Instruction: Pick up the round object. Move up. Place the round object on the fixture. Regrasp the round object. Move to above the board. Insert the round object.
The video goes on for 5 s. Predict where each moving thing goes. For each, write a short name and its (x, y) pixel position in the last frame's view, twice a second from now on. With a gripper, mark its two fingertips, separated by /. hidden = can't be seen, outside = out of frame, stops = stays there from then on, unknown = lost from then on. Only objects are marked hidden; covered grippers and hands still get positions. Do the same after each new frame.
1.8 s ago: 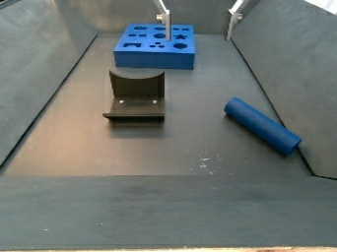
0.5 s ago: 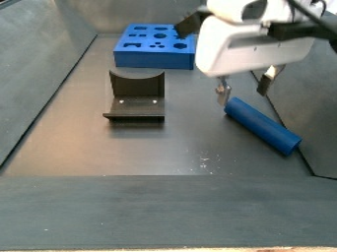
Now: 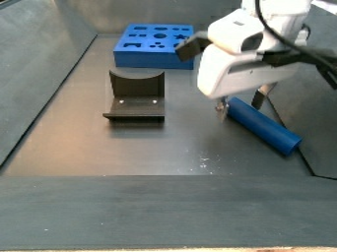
blue cylinder: (262, 126) (262, 126) (261, 126) (260, 126) (260, 126) (268, 108) (277, 89) (275, 71) (265, 53) (251, 38) (221, 37)
gripper: (223, 119)/(253, 109) (225, 127)/(252, 116) (232, 125)/(245, 121) (232, 124)/(245, 120) (233, 118)/(247, 113) (238, 101)/(252, 97) (242, 85)/(257, 81) (249, 62)/(265, 58) (245, 40)/(264, 38) (219, 35)/(239, 36) (196, 33)/(216, 35)

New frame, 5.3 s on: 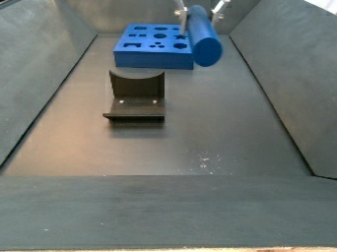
blue cylinder: (203, 36) (181, 32) (161, 30) (144, 30) (140, 31) (140, 52) (140, 64) (140, 73) (140, 78) stops
gripper: (184, 33)/(204, 34) (164, 23)/(184, 24) (146, 18)/(165, 19) (131, 16)/(150, 16) (129, 14)/(148, 13) (130, 37)/(148, 37) (124, 61)/(155, 61) (117, 41)/(156, 41) (112, 11)/(155, 12) outside outside

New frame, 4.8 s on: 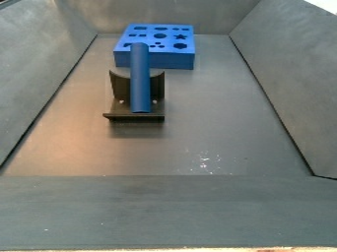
blue cylinder: (140, 78) (140, 78) (140, 78) (140, 78) (140, 78) (140, 78) (140, 78) (140, 78) (139, 75) (138, 63) (138, 36)
gripper: outside outside outside outside outside outside (111, 2)/outside (115, 37)/(156, 34) (119, 62)/(156, 60) (131, 45)/(147, 44) (130, 9)/(148, 9)

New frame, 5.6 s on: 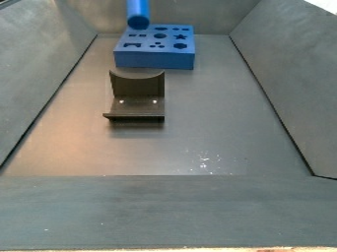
blue cylinder: (137, 3) hidden hidden hidden hidden (169, 0) (157, 3) (158, 8) (160, 11) (161, 14) (159, 14)

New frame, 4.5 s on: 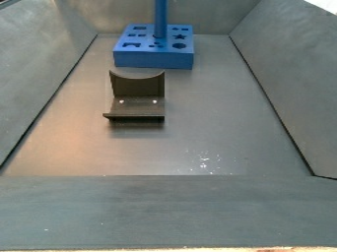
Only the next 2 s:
gripper: outside outside outside outside (155, 3)/(167, 4)

